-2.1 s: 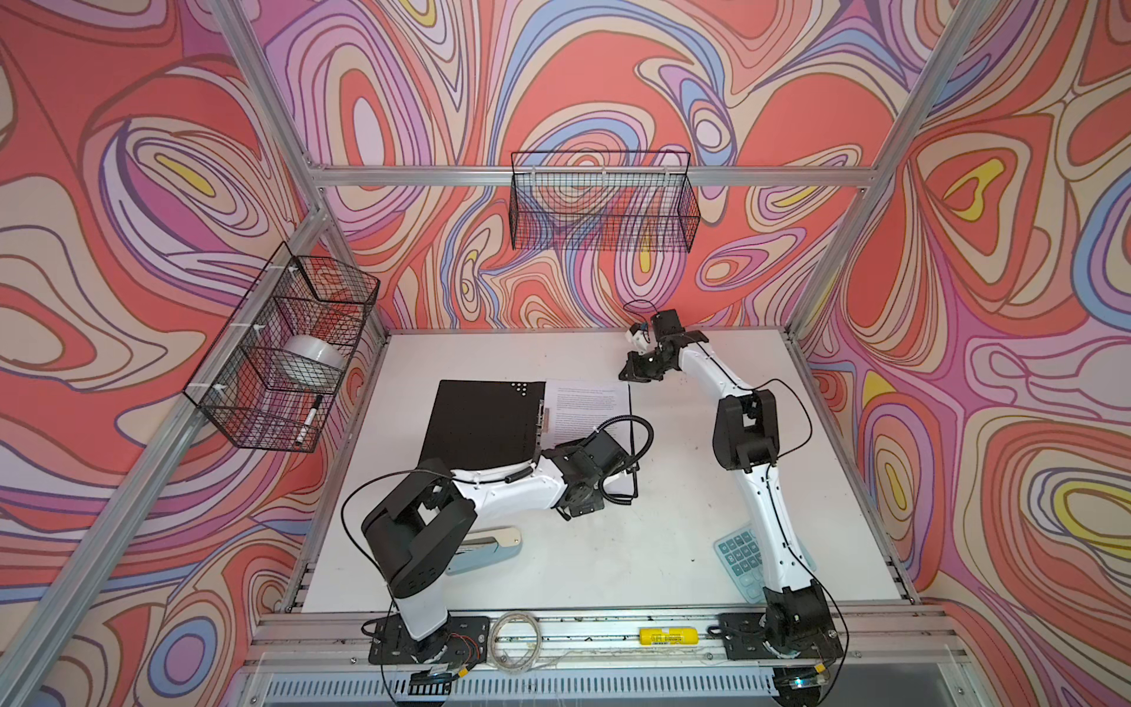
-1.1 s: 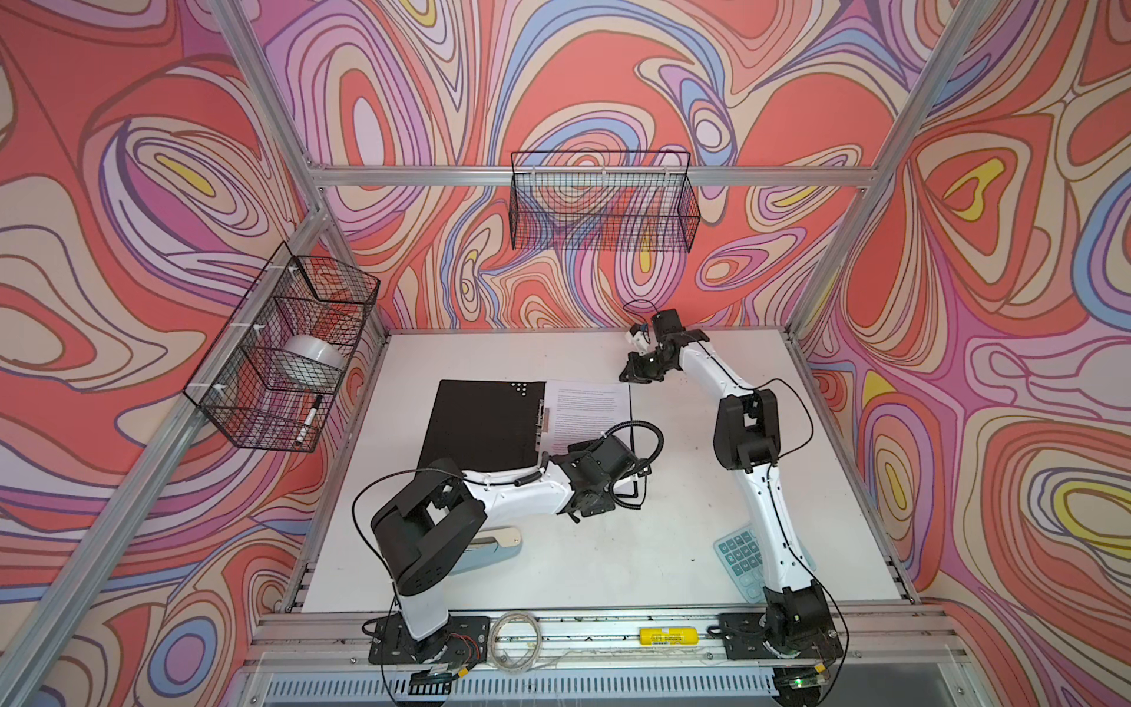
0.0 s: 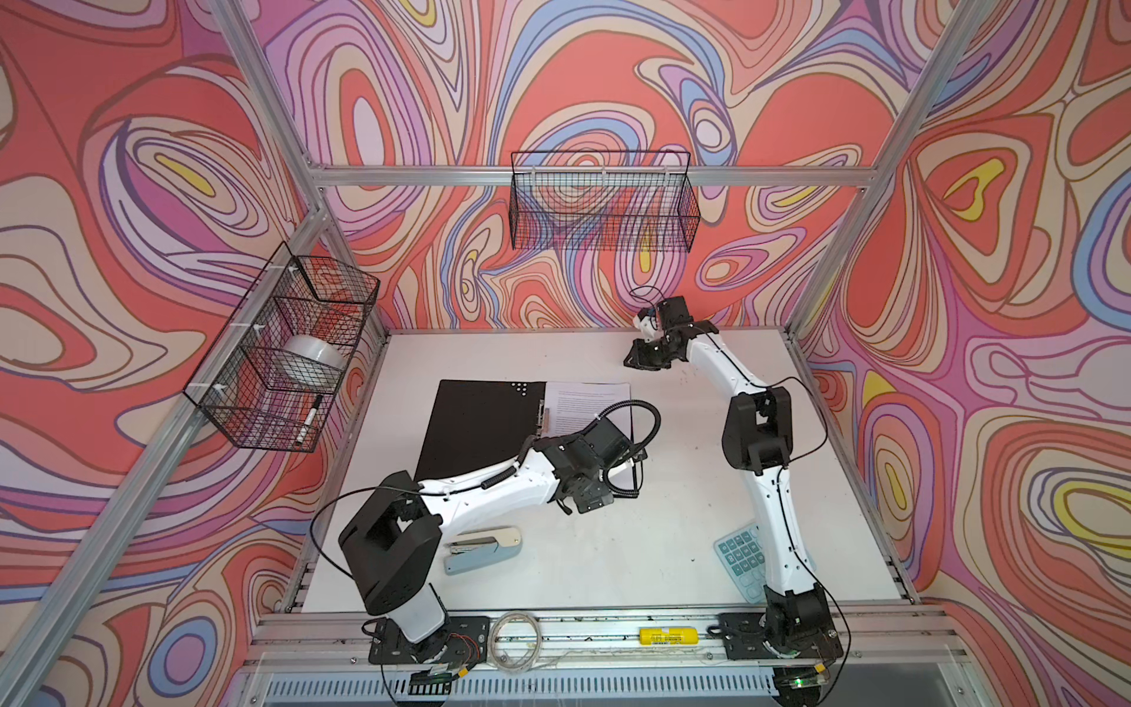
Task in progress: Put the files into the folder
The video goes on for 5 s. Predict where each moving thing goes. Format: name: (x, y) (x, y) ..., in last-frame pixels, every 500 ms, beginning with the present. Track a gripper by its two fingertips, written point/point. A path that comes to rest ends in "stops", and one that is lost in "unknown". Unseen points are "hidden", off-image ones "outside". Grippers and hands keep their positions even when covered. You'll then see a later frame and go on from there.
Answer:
robot's left gripper: (581, 445)/(597, 490) (521, 384)/(561, 405) (518, 406)/(559, 414) (531, 416)/(568, 422) (545, 442)/(578, 444) (541, 412)/(579, 419) (518, 391)/(557, 393) (515, 399)/(553, 396) stops
robot's right gripper: (625, 363)/(630, 364) (635, 378)/(636, 378) (605, 450)/(605, 450) (609, 461)/(610, 461) (611, 469)/(611, 469) (607, 458)/(610, 459) (619, 421)/(624, 423) (639, 404)/(644, 407) (631, 402)/(634, 404) stops

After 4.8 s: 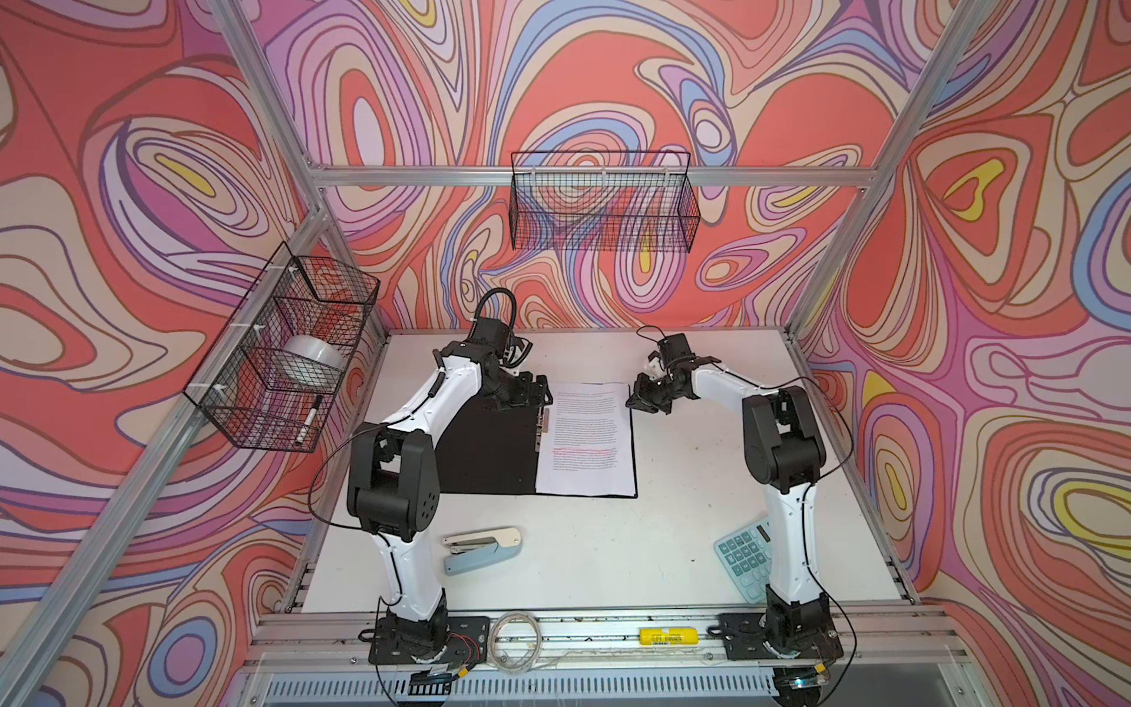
robot's left gripper: (513, 405)/(550, 401) (511, 396)/(549, 396) (524, 398)/(557, 396) (534, 403)/(564, 398) (538, 402)/(565, 392) (539, 402)/(563, 389) (544, 402)/(565, 388) (547, 405)/(567, 391) (526, 408)/(551, 392) (504, 437)/(532, 411) (525, 436)/(553, 412)
robot's right gripper: (627, 404)/(629, 405) (631, 399)/(636, 402) (644, 400)/(648, 402) stops

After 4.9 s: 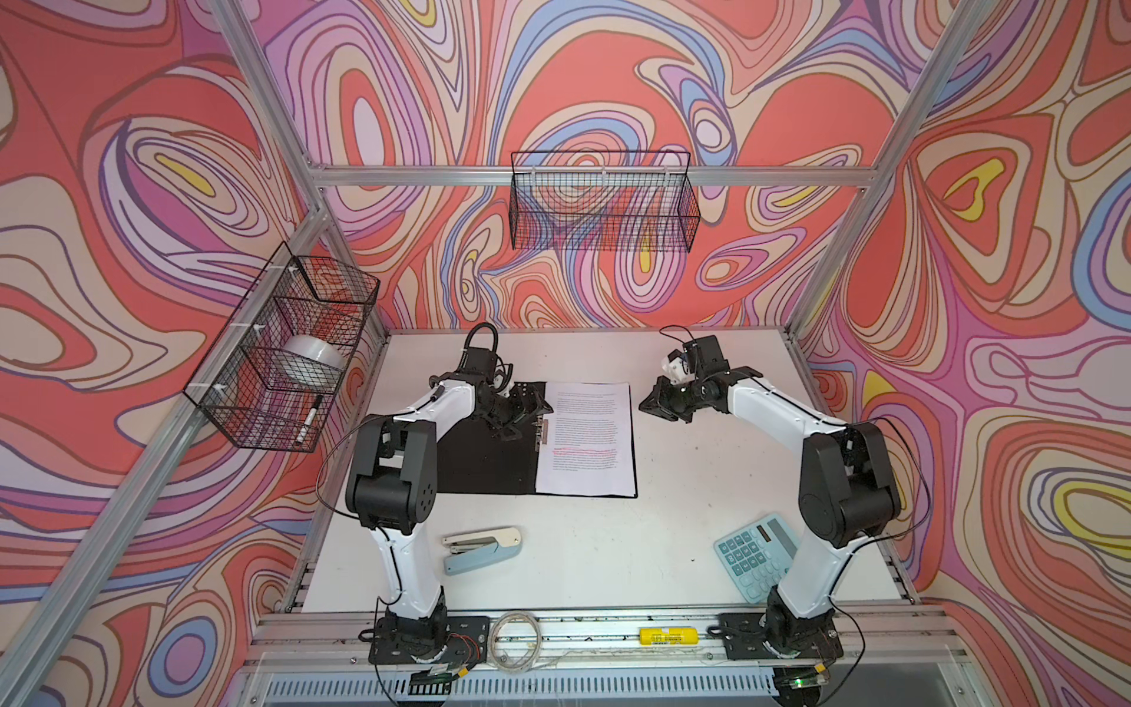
black clip folder: (532, 437) (532, 437) (551, 434) (562, 433) stops
white printed paper sheets: (587, 437) (587, 437) (606, 430) (619, 428) stops
robot's left gripper: (522, 435)/(551, 411) (534, 443)/(563, 419) (555, 437)/(583, 413) (566, 437)/(595, 415) (514, 407)/(548, 392) (480, 412)/(518, 416) (479, 420)/(517, 424) (480, 423)/(516, 429) (475, 429)/(510, 438) stops
robot's right gripper: (640, 407)/(643, 409) (640, 408)/(643, 410) (642, 409)/(646, 411) (649, 399)/(653, 400) (644, 365)/(648, 365) (577, 400)/(582, 399) (563, 409)/(566, 408) (562, 410)/(566, 409) stops

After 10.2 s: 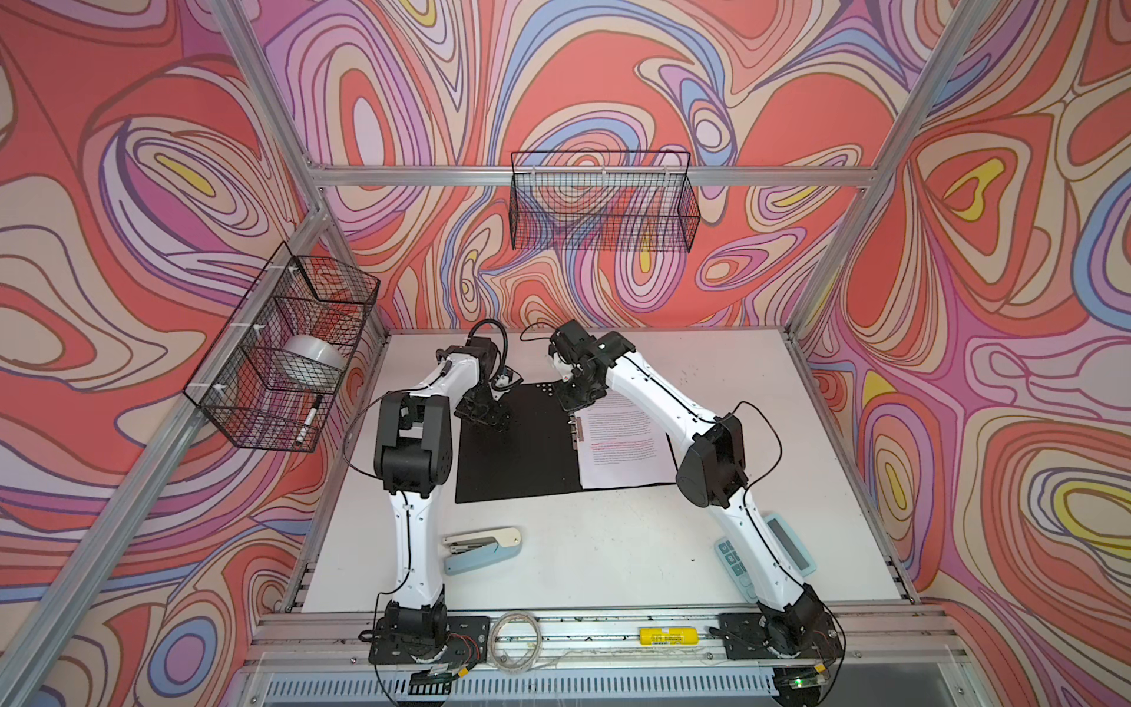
robot's right gripper: (567, 406)/(569, 405) (569, 414)/(571, 413) (570, 424)/(573, 423) (570, 424)/(572, 423) (570, 430)/(572, 429) (572, 433)/(573, 432) (573, 436)/(574, 435) stops

